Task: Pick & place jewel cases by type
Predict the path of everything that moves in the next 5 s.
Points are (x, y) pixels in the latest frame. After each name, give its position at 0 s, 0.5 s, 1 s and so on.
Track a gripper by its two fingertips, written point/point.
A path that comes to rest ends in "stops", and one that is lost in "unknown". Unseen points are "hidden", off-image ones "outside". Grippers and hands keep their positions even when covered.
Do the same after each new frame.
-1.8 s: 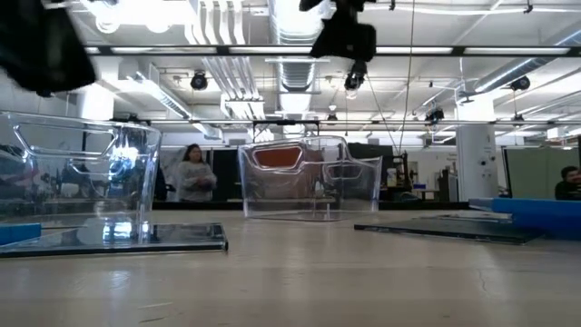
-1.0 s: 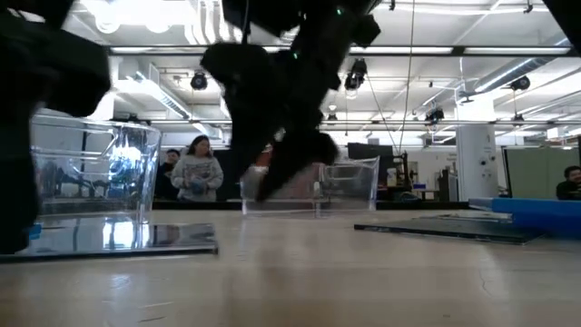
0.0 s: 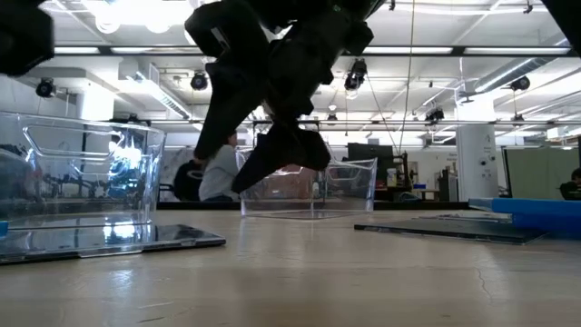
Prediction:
slim black jewel case with clear lid: (98, 242) (131, 237) (156, 234) (168, 233) (154, 206) (146, 227) (145, 232) (145, 232) (145, 232) (140, 232) (133, 233)
robot's left gripper: outside outside (88, 257)/(103, 253) (79, 261)/(93, 258) (16, 296)/(28, 293) (13, 288)/(24, 285) (46, 219)/(63, 209) (92, 188)/(105, 180) (64, 179)/(75, 168) (42, 196)/(59, 182) (35, 217)/(49, 206)
robot's right gripper: (202, 157)/(234, 187) (201, 179)/(239, 213) (235, 221)/(270, 243) (238, 218)/(272, 248) (223, 110)/(244, 152) (257, 172)/(285, 196) (230, 163)/(249, 178) (273, 7)/(273, 59) (154, 91)/(173, 121) (191, 177)/(214, 185) (227, 228)/(249, 236)

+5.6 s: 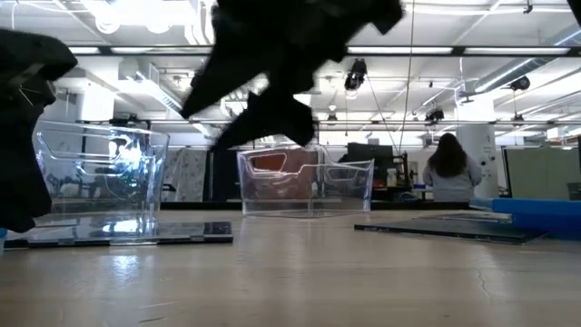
slim black jewel case with clear lid: (125, 233) (125, 233) (142, 234) (161, 223) (181, 195) (203, 153) (251, 92) (310, 145) (304, 144) (297, 148) (284, 175)
clear plastic bin: (305, 182) (305, 182) (305, 182) (305, 182) (305, 182) (305, 182) (305, 182) (305, 182) (306, 182) (302, 181) (279, 179)
robot's left gripper: (23, 225)/(40, 215) (23, 234)/(45, 225) (54, 238)/(84, 222) (131, 200)/(153, 175) (152, 176)/(169, 153) (172, 119)/(172, 119) (256, 62)/(256, 62) (295, 127)/(295, 127) (284, 128)/(284, 128) (275, 132)/(275, 132) (265, 161)/(265, 161)
robot's right gripper: (187, 126)/(212, 156) (185, 191)/(214, 218) (198, 194)/(227, 222) (227, 225)/(253, 251) (233, 228)/(257, 253) (287, 137)/(299, 169) (357, 53)/(376, 77) (370, 66)/(390, 89) (370, 67)/(390, 90) (371, 67)/(392, 91) (370, 77)/(392, 99)

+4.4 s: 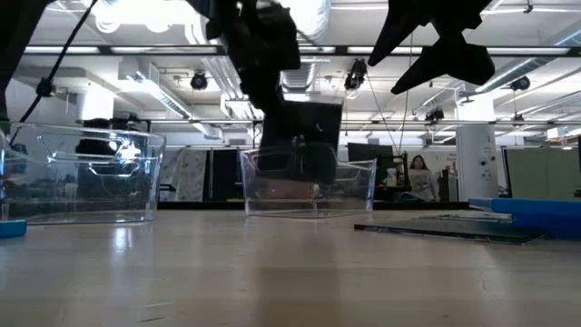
slim black jewel case with clear lid: (300, 143) (285, 171) (290, 176) (287, 189) (281, 208) (280, 212) (283, 211) (292, 211) (292, 211) (298, 211) (324, 212)
clear plastic bin: (307, 182) (282, 179) (279, 179) (279, 179) (279, 179) (279, 179) (283, 179) (294, 181) (294, 181) (300, 181) (325, 181)
clear plastic bin: (79, 174) (79, 174) (79, 174) (79, 174) (79, 174) (79, 174) (79, 174) (79, 174) (102, 176) (149, 178) (220, 182)
robot's left gripper: (280, 123)/(280, 123) (263, 156)/(263, 156) (279, 162)/(278, 163) (265, 165)/(260, 162) (289, 146)/(289, 146) (244, 108)/(242, 106) (310, 170)/(310, 171) (200, 103)/(200, 104) (123, 161)/(125, 162) (214, 184)/(216, 184) (273, 147)/(274, 147)
robot's right gripper: (371, 67)/(392, 91) (370, 75)/(392, 98) (369, 80)/(391, 101) (372, 87)/(395, 107) (378, 93)/(401, 114) (386, 110)/(404, 129) (375, 110)/(393, 129) (377, 113)/(395, 131) stops

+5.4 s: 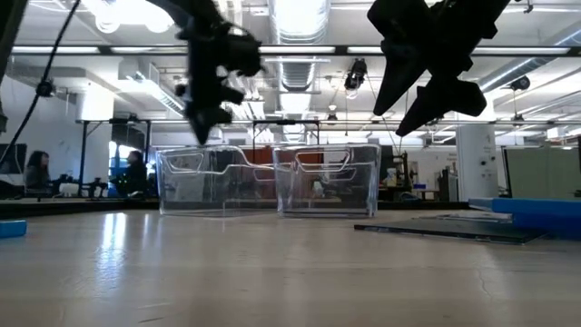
slim black jewel case with clear lid: (325, 212) (325, 212) (342, 212) stops
clear plastic bin: (327, 181) (327, 181) (344, 181) stops
clear plastic bin: (222, 182) (227, 182) (235, 182) stops
blue disc case: (9, 229) (9, 229) (9, 229) (9, 229) (35, 233) (81, 229) (109, 227) (118, 234) (41, 245) (38, 244) (100, 248)
robot's left gripper: (200, 141)/(201, 142) (153, 180)/(155, 180) (153, 164)/(155, 164) outside outside (118, 168)/(120, 168) (102, 226)/(105, 226) (97, 234)/(104, 231) (124, 158)/(129, 148) outside (48, 241)/(41, 242)
robot's right gripper: (377, 116)/(397, 133) (376, 116)/(397, 134) (386, 111)/(404, 133) (361, 45)/(371, 87) (321, 94)/(334, 132) (312, 123)/(337, 159) (207, 172)/(250, 216) (174, 195)/(229, 245) (195, 215)/(252, 258) (171, 175)/(223, 223) (175, 167)/(225, 217)

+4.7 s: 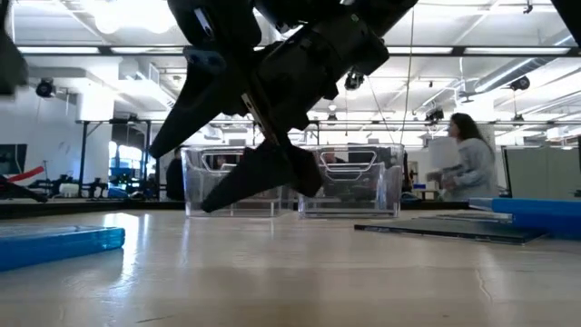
blue disc case: (36, 243) (122, 242) (154, 233) (154, 233) (159, 232) (182, 197) (194, 187) (203, 91) (219, 111) (239, 157) (235, 184)
robot's left gripper: outside (105, 172)/(106, 171) (59, 195)/(72, 189) (55, 237)/(83, 221) (95, 250)/(120, 233) (180, 161)/(195, 136) (186, 176)/(187, 175) (196, 79)/(196, 79) (211, 95)/(212, 95) (232, 150)/(233, 150) (216, 169)/(226, 163)
robot's right gripper: (156, 153)/(203, 203) (191, 176)/(241, 224) (214, 151)/(257, 189) (214, 163)/(259, 203) (232, 209)/(276, 248) (246, 223)/(282, 257) (258, 201)/(291, 230) (296, 92)/(315, 124) (314, 54)/(330, 84) (314, 88)/(333, 114) (314, 98)/(333, 121)

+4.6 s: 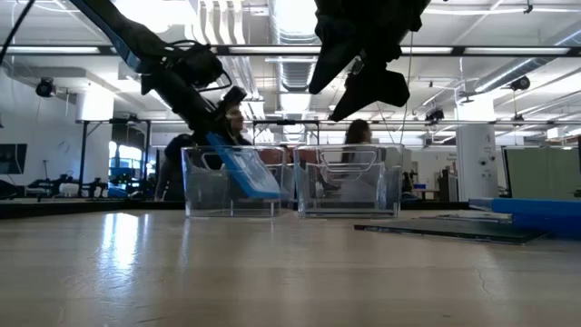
blue disc case: (243, 166) (233, 188) (223, 210) stops
slim matte black jewel case: (458, 230) (458, 230) (458, 230) (404, 239) (350, 248) (332, 252) (338, 254) (344, 256) (345, 260) (377, 218) (322, 259)
blue disc case: (536, 206) (536, 206) (536, 206) (529, 210) (522, 214) (519, 215) stops
blue disc case: (551, 226) (551, 226) (551, 226) (547, 230) (543, 234) stops
robot's left gripper: (238, 154)/(239, 153) (202, 168)/(212, 162) (202, 75)/(208, 61) (155, 90)/(164, 68) (133, 175)/(149, 157) (208, 188)/(219, 174) (233, 244)/(249, 227) (230, 257)/(245, 238) (219, 253)/(232, 231) (218, 160)/(225, 109) (312, 111)/(321, 65)
robot's right gripper: (314, 93)/(333, 117) (322, 103)/(340, 125) (405, 171)/(418, 178) (388, 247)/(401, 245) (248, 165)/(274, 197) (399, 207)/(445, 234) (437, 230)/(491, 257) (448, 241)/(506, 271) (429, 256)/(486, 290) (457, 278)/(487, 303) (432, 255)/(456, 287)

